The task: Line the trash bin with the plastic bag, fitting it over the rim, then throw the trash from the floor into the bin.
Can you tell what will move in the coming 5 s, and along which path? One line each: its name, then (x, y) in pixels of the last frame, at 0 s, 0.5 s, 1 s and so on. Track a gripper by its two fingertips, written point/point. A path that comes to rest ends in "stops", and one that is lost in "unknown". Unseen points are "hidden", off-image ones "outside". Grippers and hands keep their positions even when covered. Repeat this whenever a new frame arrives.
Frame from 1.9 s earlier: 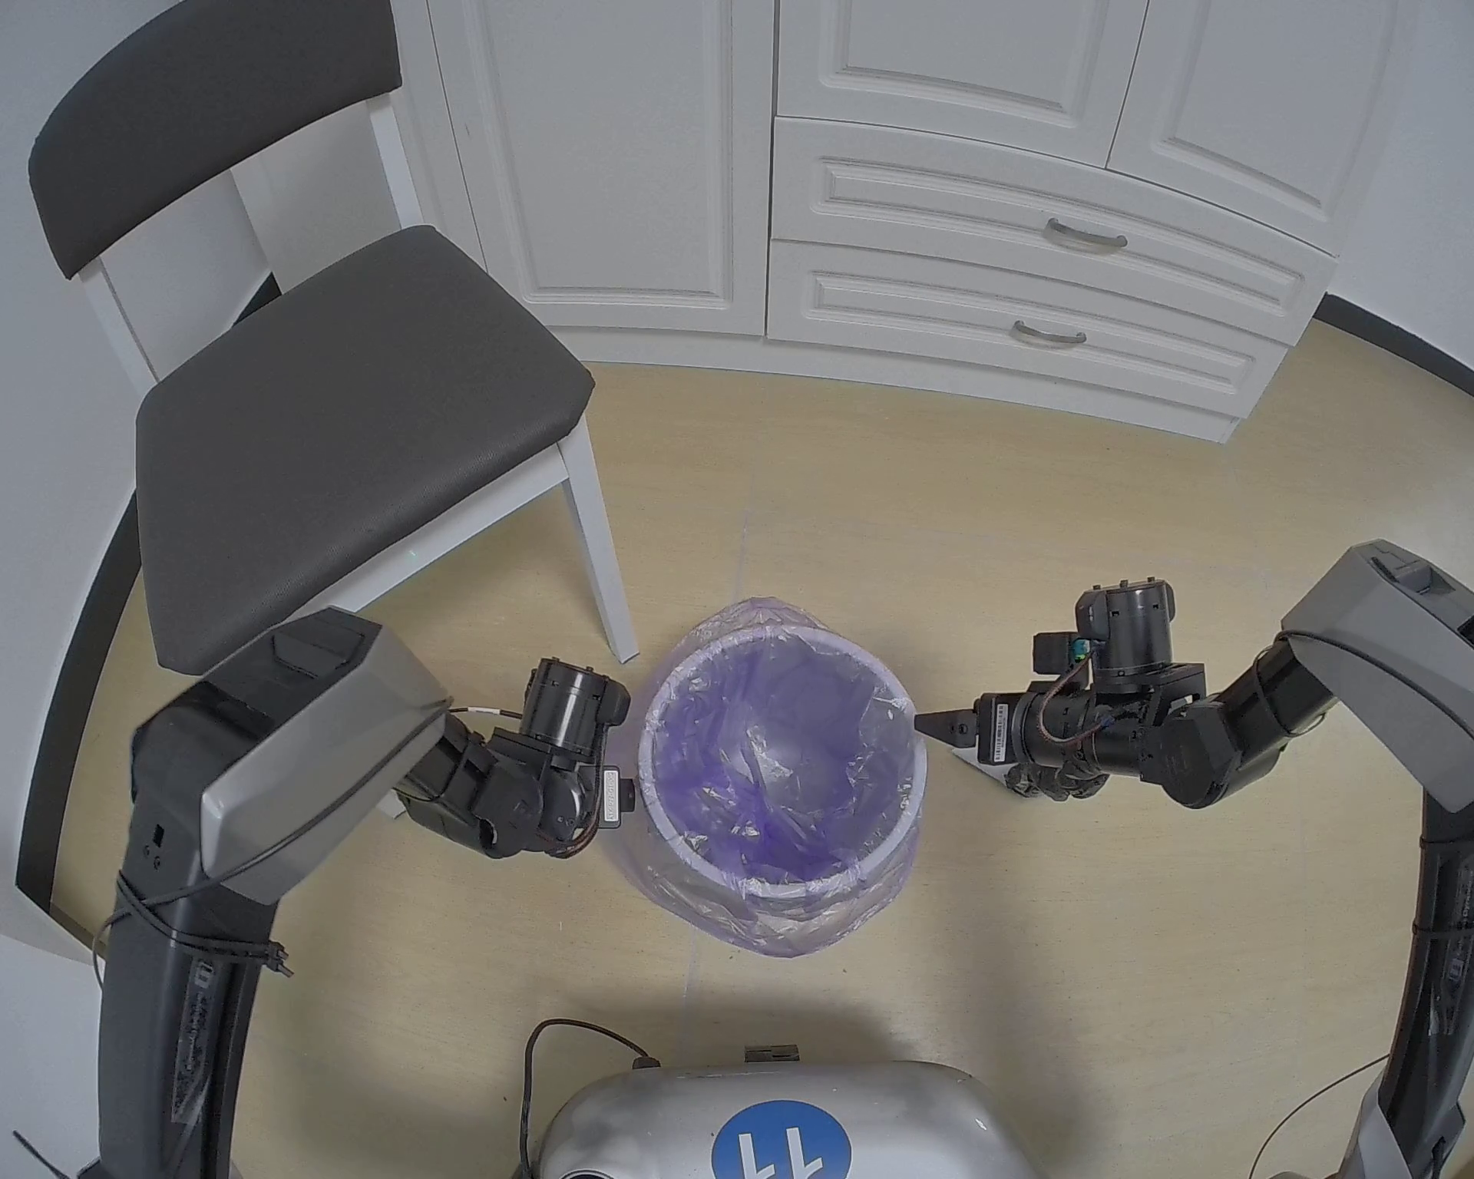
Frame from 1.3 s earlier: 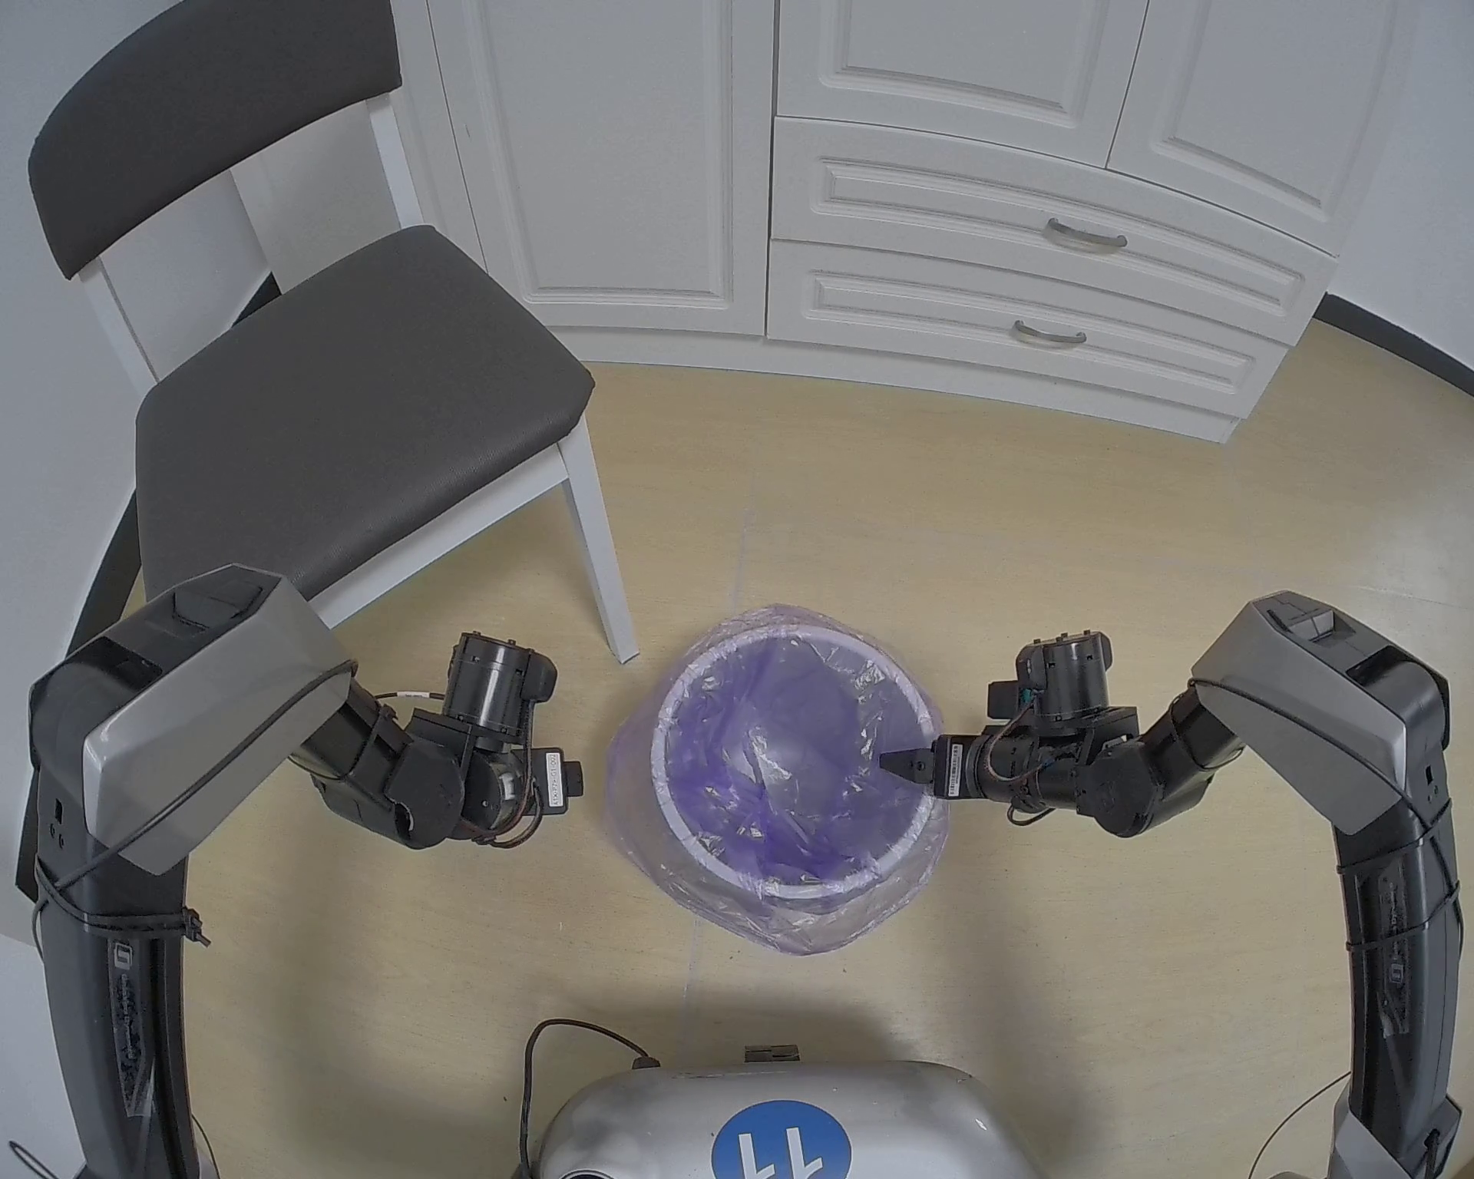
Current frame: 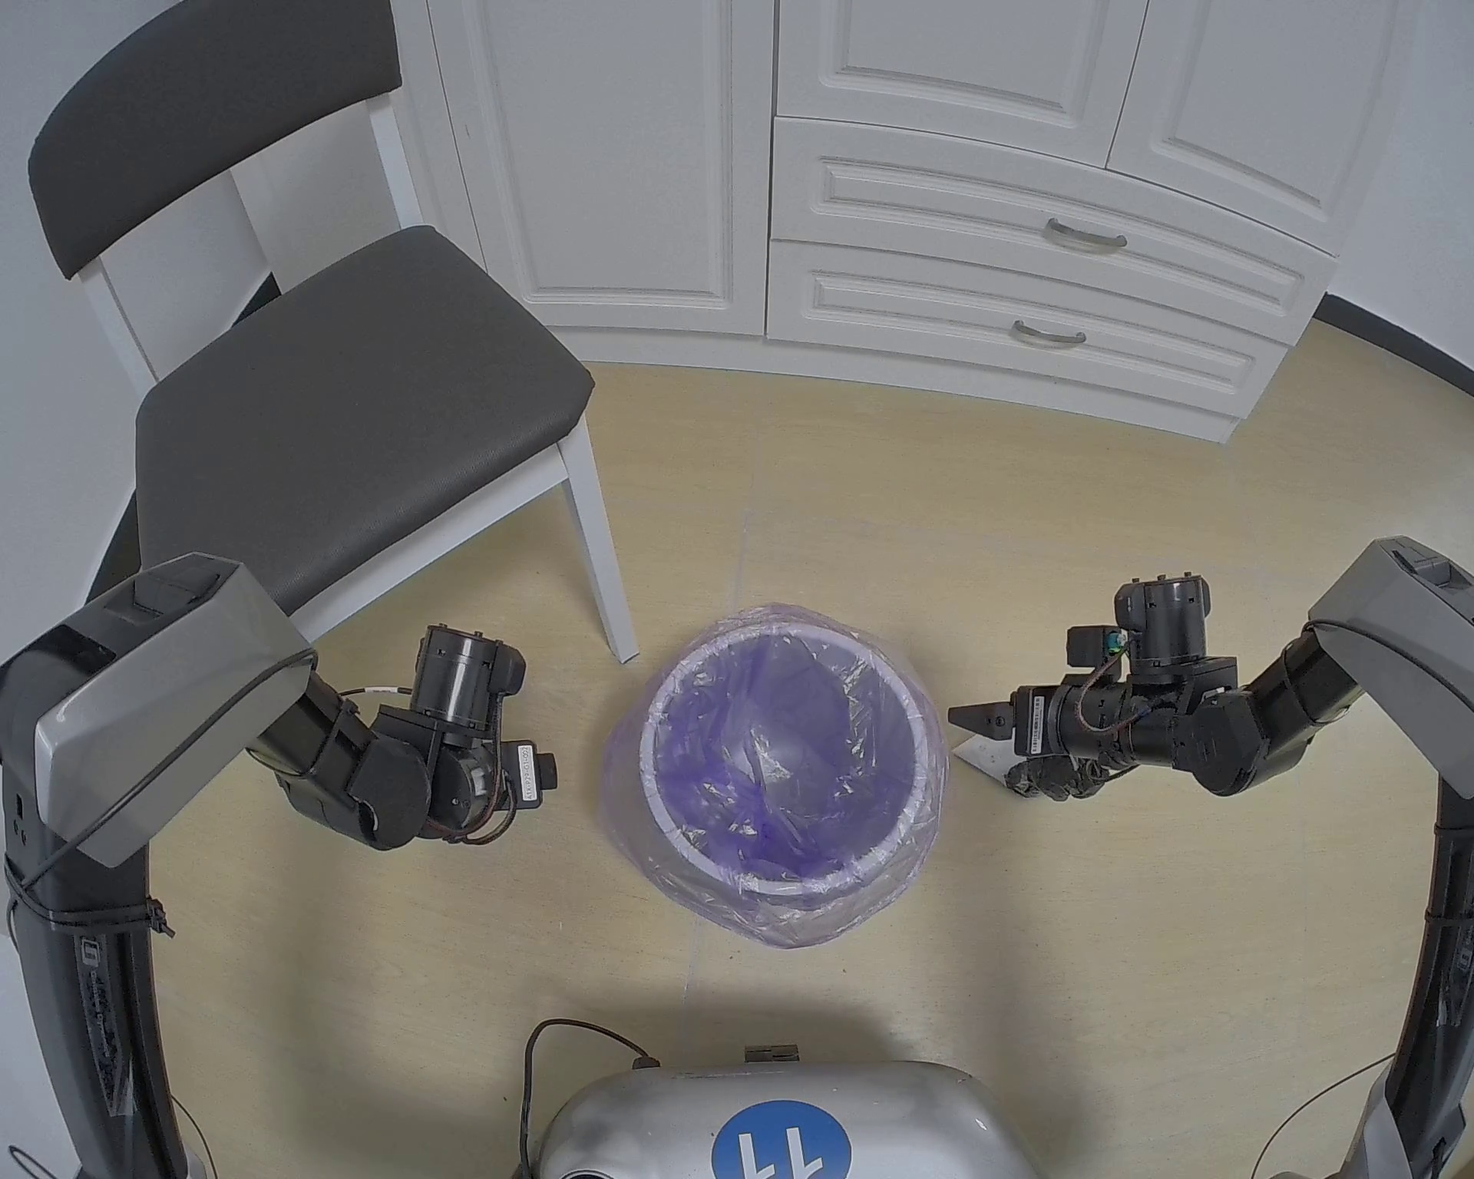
round white trash bin: (785, 764) (785, 764) (781, 764) (776, 764) (774, 764) (774, 764) (770, 764) (760, 764) (748, 763) stops
translucent purple plastic bag: (776, 776) (774, 776) (767, 776) (764, 779) (764, 781) (767, 781) (766, 782) (757, 783) (743, 781) stops
robot's left gripper: (436, 774)/(540, 768) (436, 775)/(541, 768) (446, 782)/(550, 775) (467, 788)/(566, 782) (497, 774)/(592, 769) (523, 764)/(614, 760) (546, 776)/(636, 764) (506, 802)/(599, 788) (490, 801)/(590, 789) (472, 806)/(577, 798) (461, 818)/(572, 811)
robot's right gripper: (953, 718)/(1031, 713) (935, 759)/(1010, 752) (904, 768)/(974, 771) (891, 801)/(965, 803) (895, 814)/(975, 815) (890, 807)/(969, 807) (872, 820)/(953, 818) (869, 819)/(950, 816) (858, 818)/(940, 813) (897, 792)/(984, 776) (982, 709)/(1067, 705)

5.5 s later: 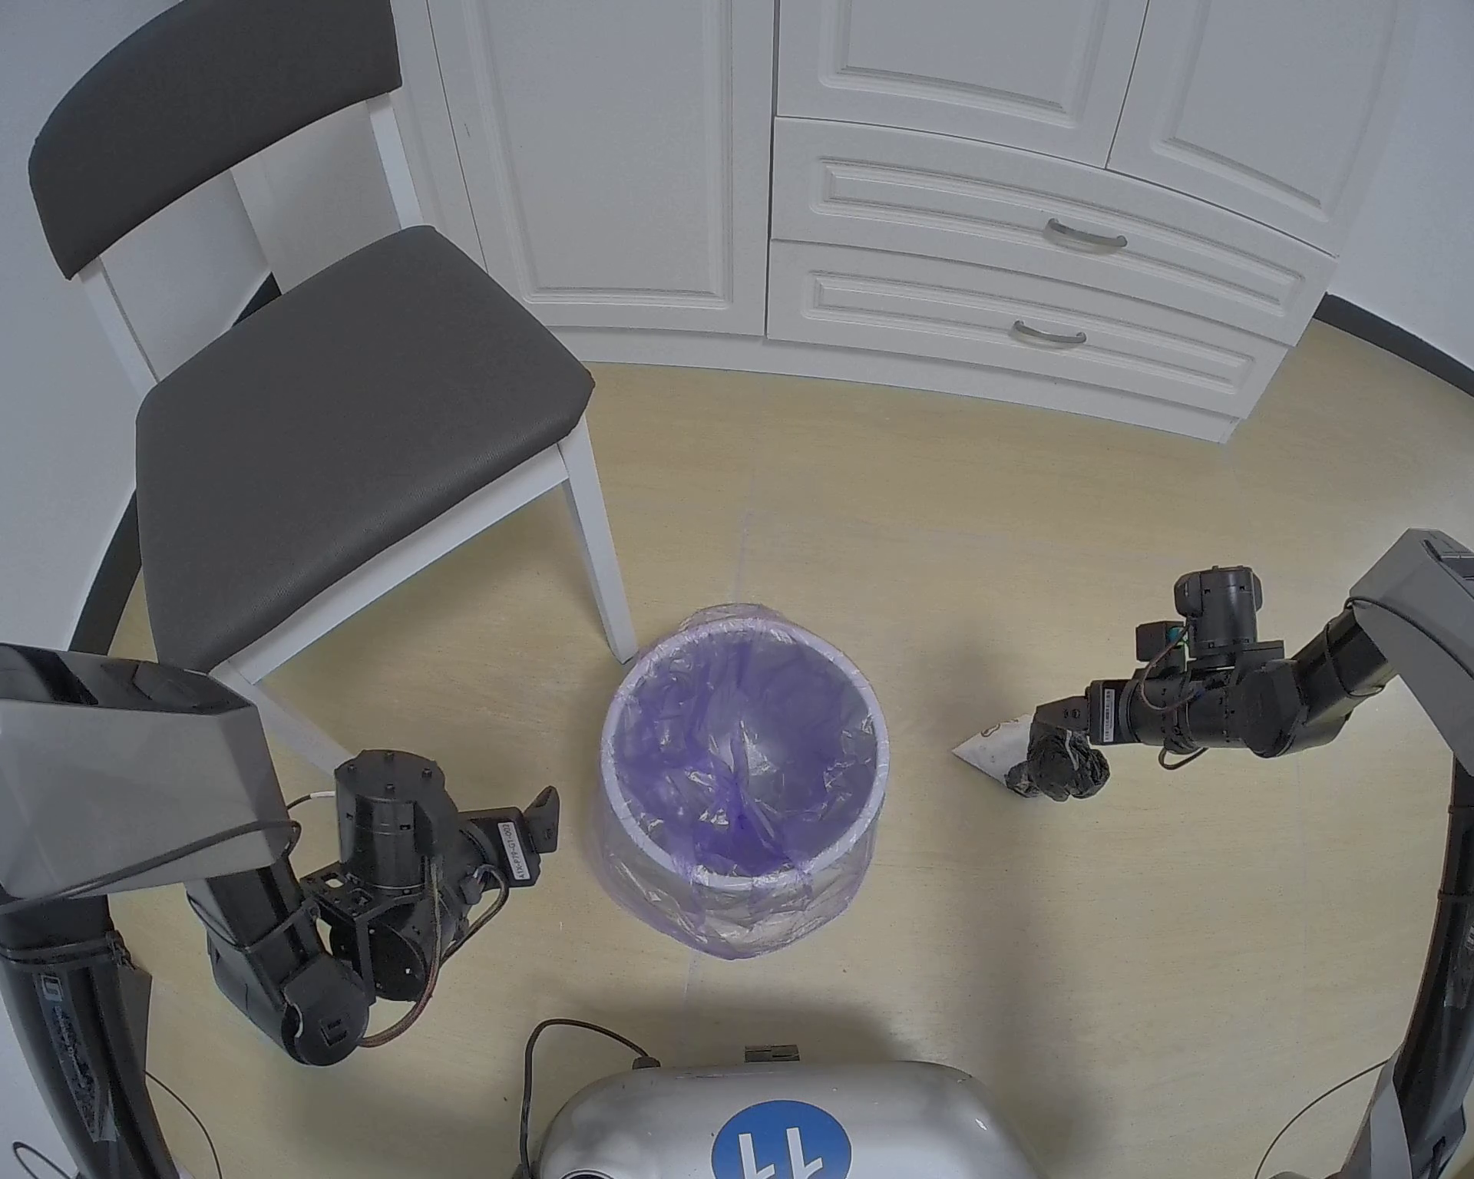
crumpled black and white wrapper: (1036, 758) (1036, 758) (1032, 753) (1027, 725) (1021, 696) (1052, 604) (1000, 630) (901, 569) (808, 622) (746, 729) (742, 764)
robot's left gripper: (435, 806)/(548, 794) (420, 824)/(533, 816) (416, 830)/(530, 826) (415, 832)/(530, 829) (415, 829)/(530, 826) (404, 793)/(525, 793) (380, 747)/(509, 754) (355, 717)/(490, 733) (345, 707)/(478, 723) (268, 605)/(394, 607) (262, 612)/(389, 626)
robot's right gripper: (1044, 716)/(1120, 712) (1038, 772)/(1109, 767) (1020, 760)/(1090, 756) (1019, 780)/(1078, 780) (1032, 743)/(1038, 743) (1070, 637)/(1077, 635) (1031, 670)/(1039, 668) (931, 586)/(942, 593) (830, 638)/(841, 645) (766, 774)/(777, 779) (752, 789)/(762, 794)

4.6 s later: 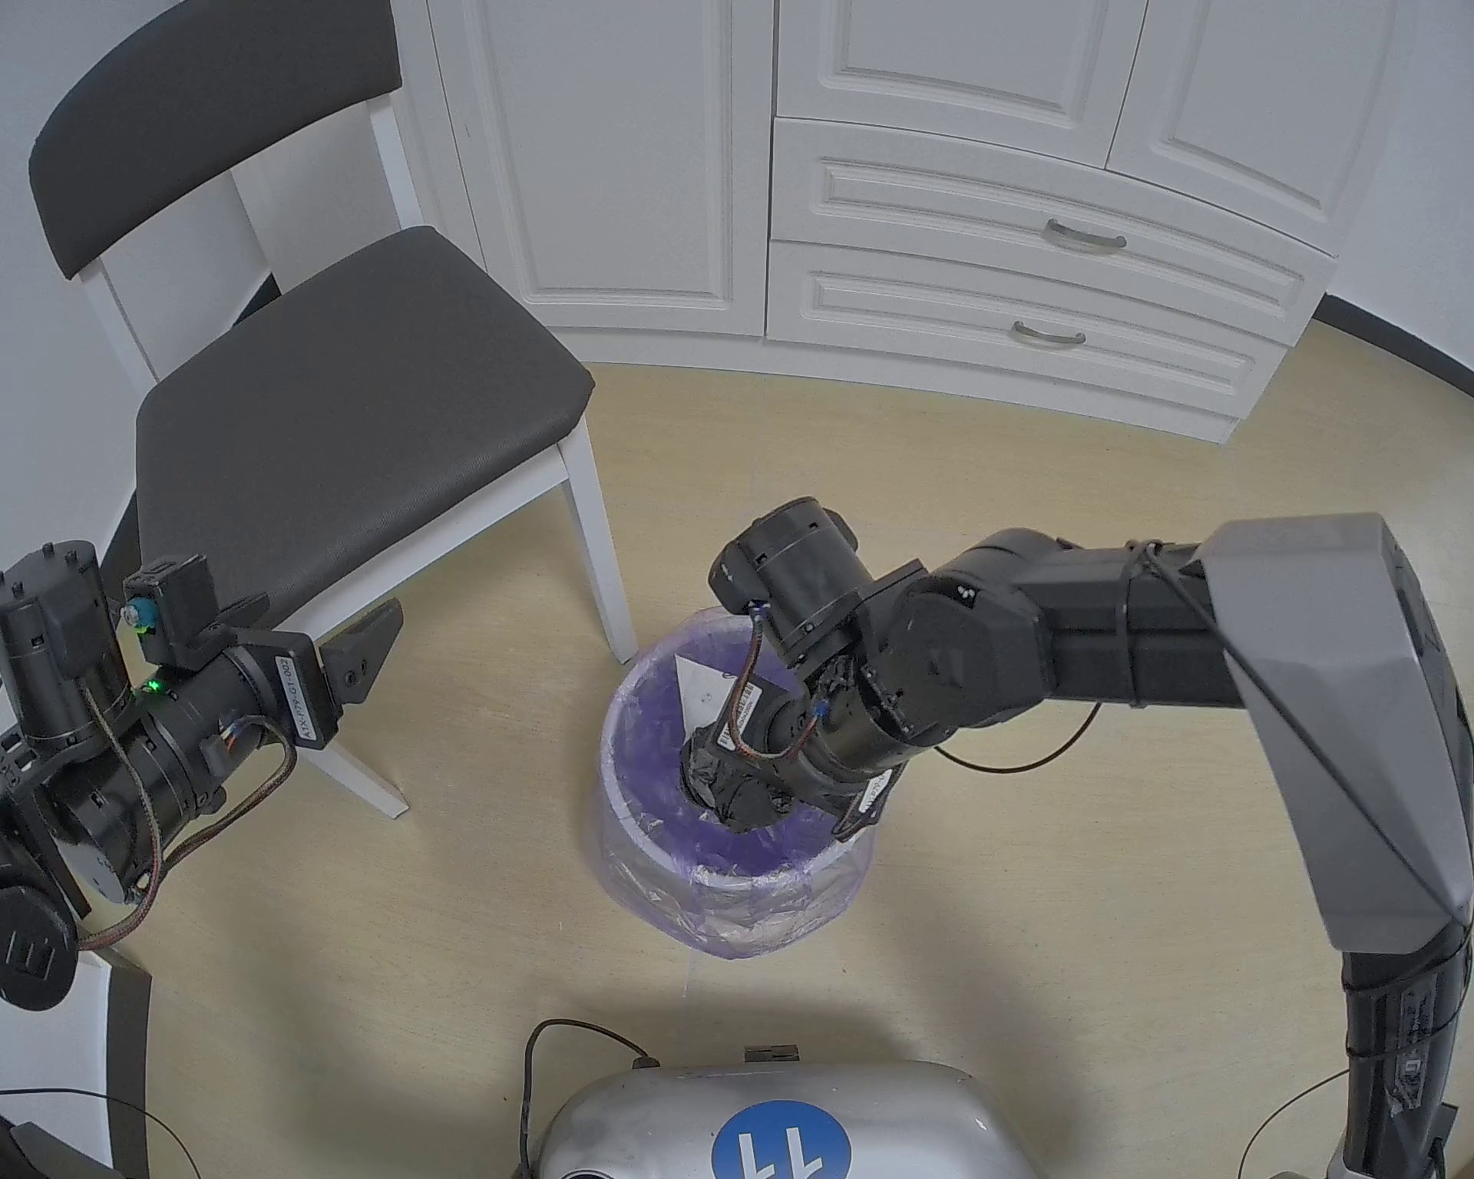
round white trash bin: (746, 762) (746, 762) (746, 762) (730, 792) stops
translucent purple plastic bag: (742, 781) (742, 781) (742, 781) (723, 811) stops
crumpled black and white wrapper: (735, 751) (744, 767) (732, 797) (703, 834) (732, 819) (760, 823) (759, 821) (756, 827) (750, 826) (743, 822) (739, 819)
robot's left gripper: (264, 603)/(391, 608) (262, 615)/(389, 630) (261, 618)/(387, 634) (254, 615)/(380, 629) (254, 618)/(380, 631) (254, 618)/(379, 631) (254, 618)/(380, 631) (242, 614)/(368, 633) (212, 598)/(337, 618) (212, 600)/(338, 622) (217, 610)/(343, 634)
robot's right gripper: (755, 778)/(766, 783) (755, 792)/(765, 797) (739, 825)/(748, 830) (712, 861)/(721, 866) (742, 831)/(752, 836) (766, 849)/(775, 853) (771, 846)/(780, 850) (792, 844)/(802, 841) (799, 836)/(807, 829) (768, 835)/(775, 828) (751, 837)/(758, 831)

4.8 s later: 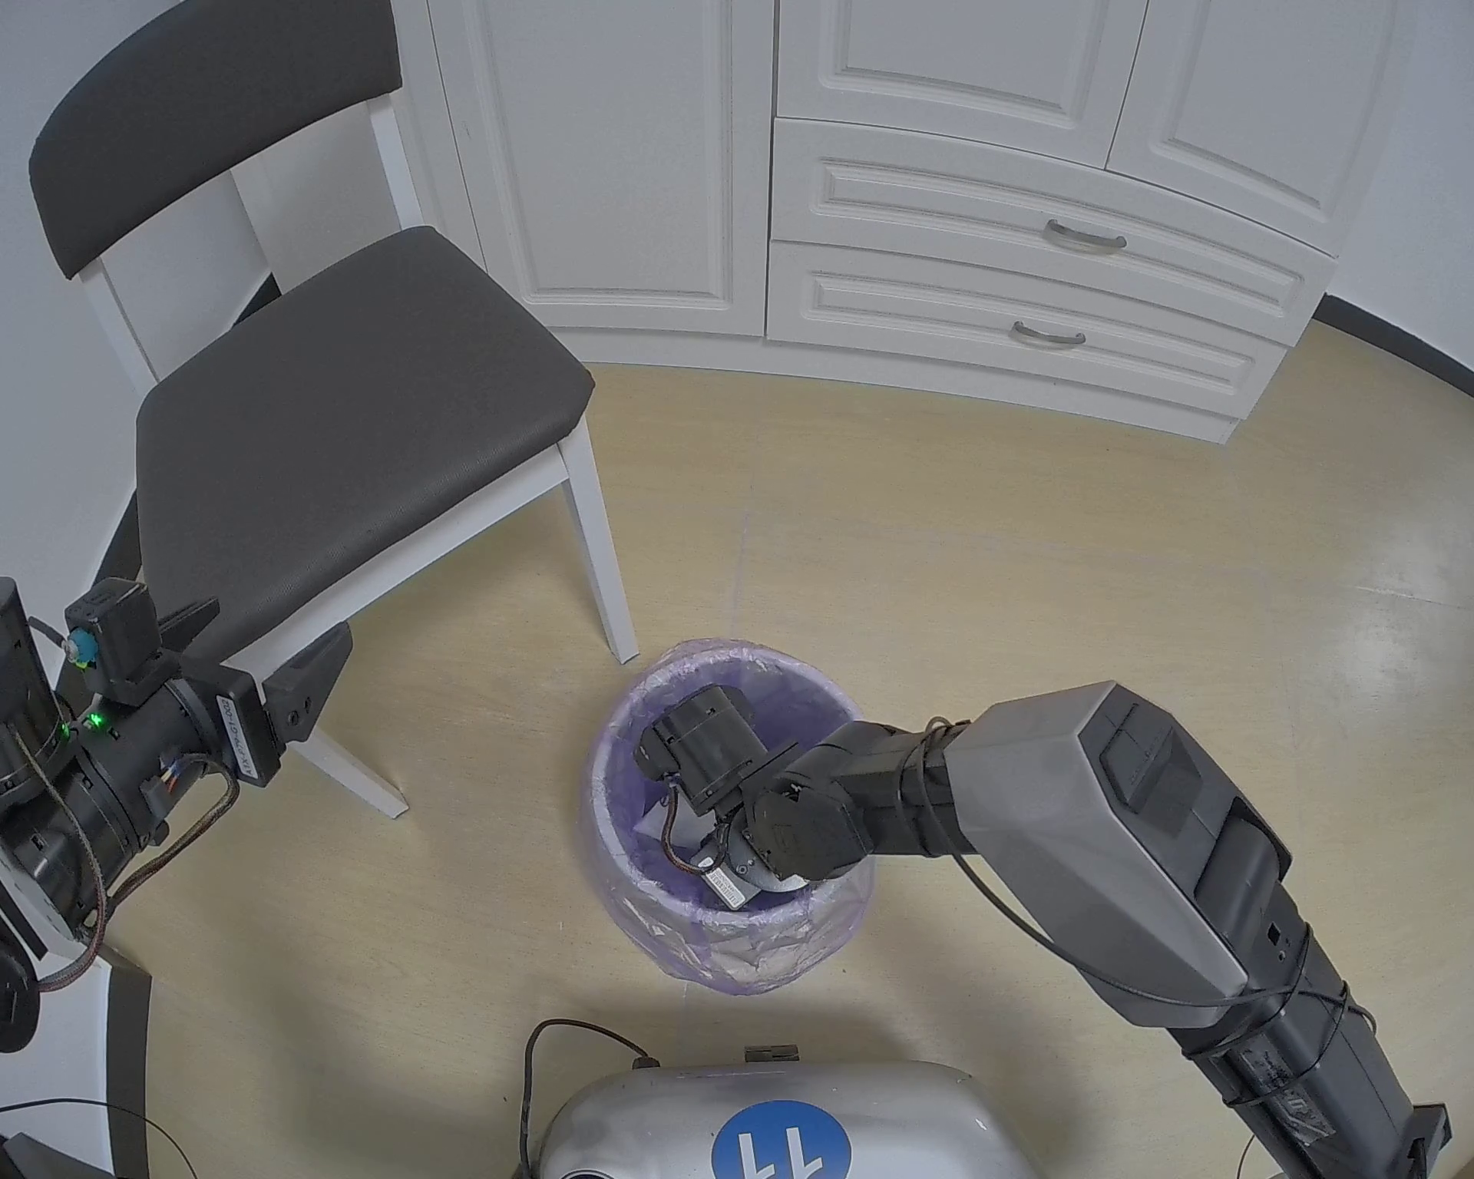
robot's left gripper: (215, 607)/(341, 630) (217, 610)/(344, 636) (216, 611)/(342, 638) (219, 616)/(345, 644) (227, 644)/(355, 681) (229, 646)/(358, 684) (219, 638)/(347, 676) (218, 639)/(347, 676) (216, 635)/(344, 671) (216, 640)/(344, 676) (195, 662)/(317, 682)
robot's right gripper: (760, 840)/(767, 834) (750, 838)/(757, 832) (707, 865)/(795, 796) (695, 820)/(794, 755) (692, 768)/(811, 726) (685, 761)/(812, 726) (672, 766)/(804, 756) (678, 751)/(794, 758) (679, 780)/(783, 789) (687, 747)/(802, 753) (882, 669)/(1015, 680)

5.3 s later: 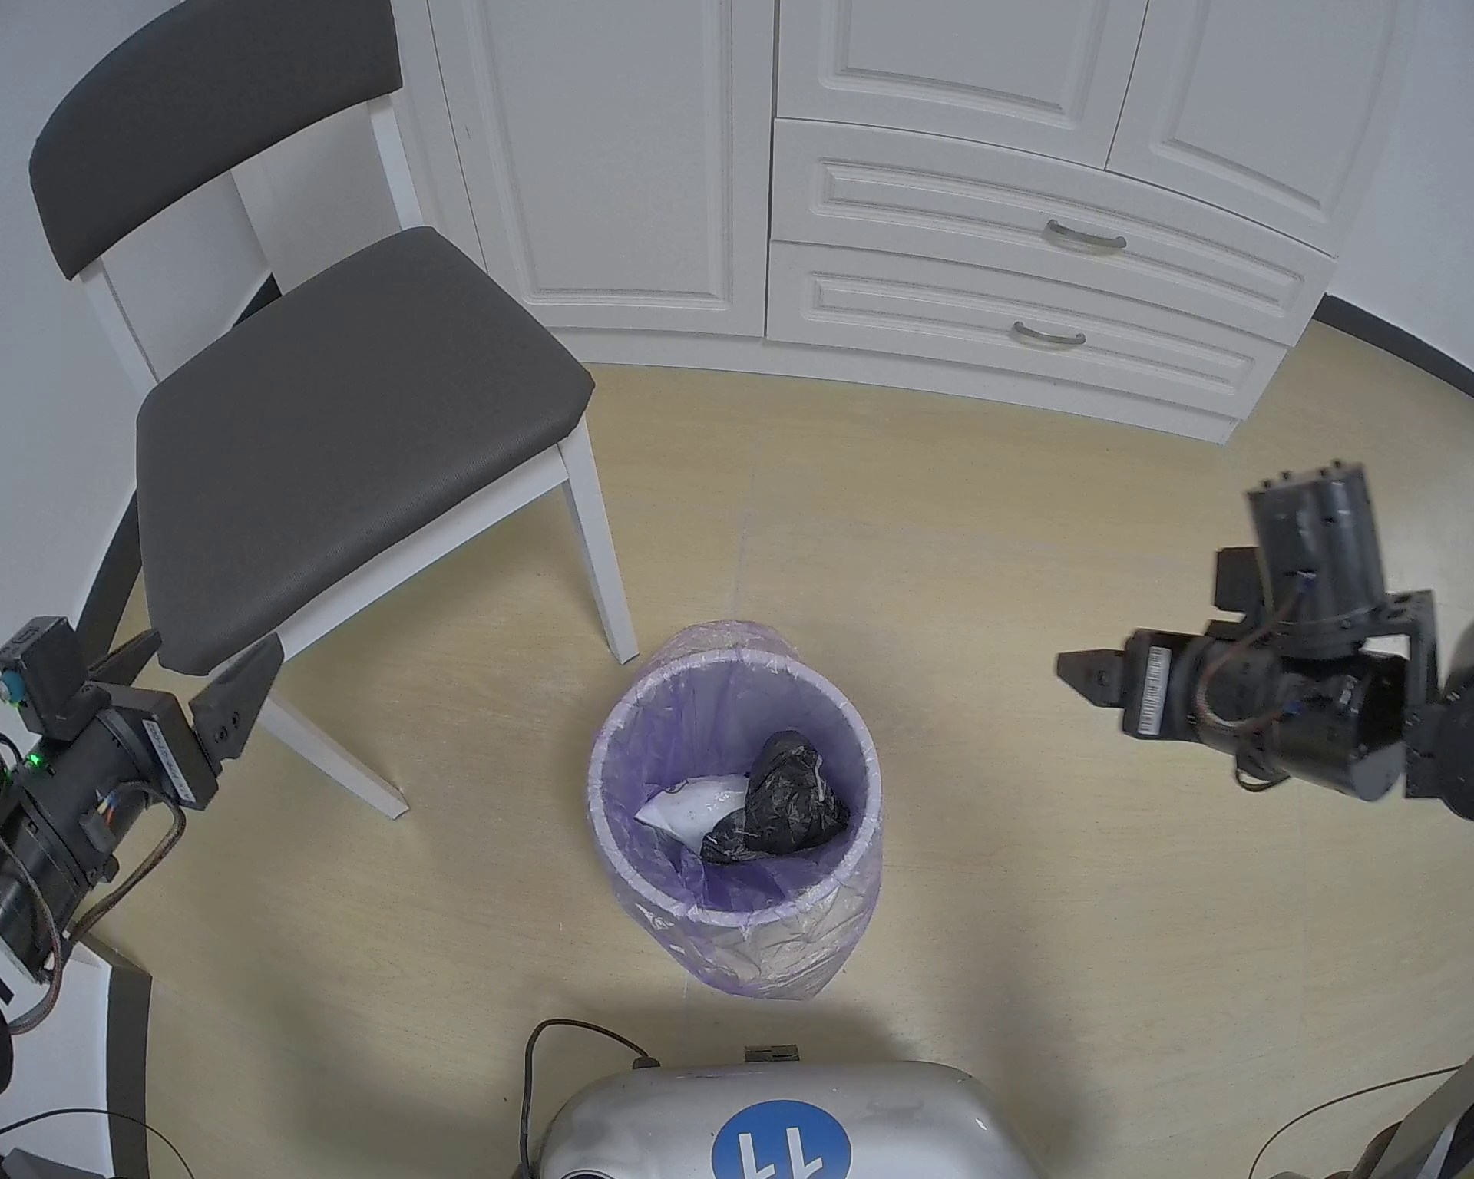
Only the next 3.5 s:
robot's left gripper: (156, 638)/(271, 641) (71, 655)/(175, 653) outside/(40, 686) outside outside outside/(16, 945) (14, 972)/(100, 989) (62, 987)/(165, 1037)
robot's right gripper: (1066, 666)/(1188, 676) (1286, 687)/(1382, 683) (1448, 736)/outside outside outside (1394, 982)/(1471, 929) (1370, 1006)/(1452, 945) (1370, 1006)/(1450, 951)

